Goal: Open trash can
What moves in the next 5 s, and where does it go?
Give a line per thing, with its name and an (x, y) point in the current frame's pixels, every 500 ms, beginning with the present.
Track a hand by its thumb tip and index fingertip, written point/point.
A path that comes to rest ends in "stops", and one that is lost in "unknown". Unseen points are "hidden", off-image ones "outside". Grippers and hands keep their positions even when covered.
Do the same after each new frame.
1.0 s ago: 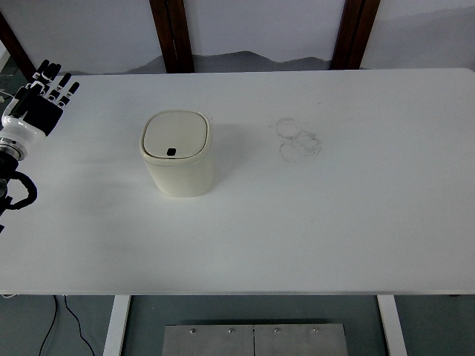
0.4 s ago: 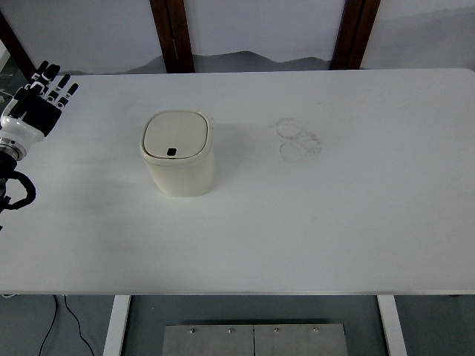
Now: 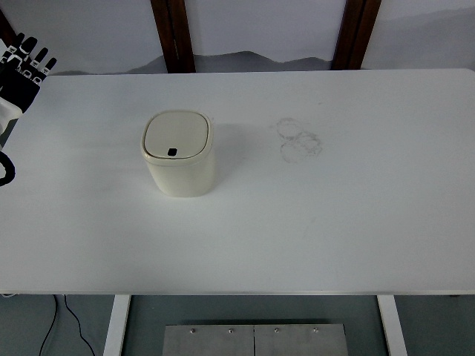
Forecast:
small cream trash can with hinged lid: (177, 153) (177, 153) (177, 153) (177, 153) (177, 153) (177, 153) (177, 153) (177, 152) (177, 140) stops
black and white robot hand: (33, 39)/(22, 34) (102, 24)/(91, 6) (160, 63)/(169, 23) (176, 133)/(212, 78) (173, 162)/(213, 112) (170, 177)/(211, 130) (169, 185)/(209, 139) (171, 178)/(210, 131) (185, 103)/(214, 52) (164, 19)/(163, 7) (74, 3)/(63, 0)

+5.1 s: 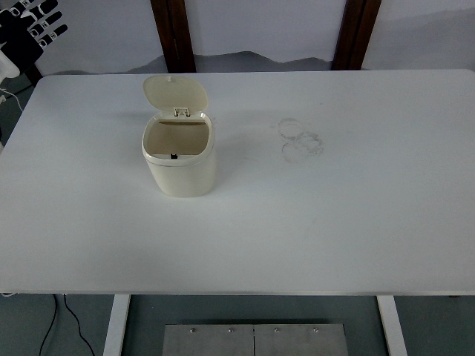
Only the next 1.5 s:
black and white robot hand: (55, 2)/(43, 0) (34, 56)/(29, 51) (40, 73)/(35, 69) (46, 91)/(40, 87)

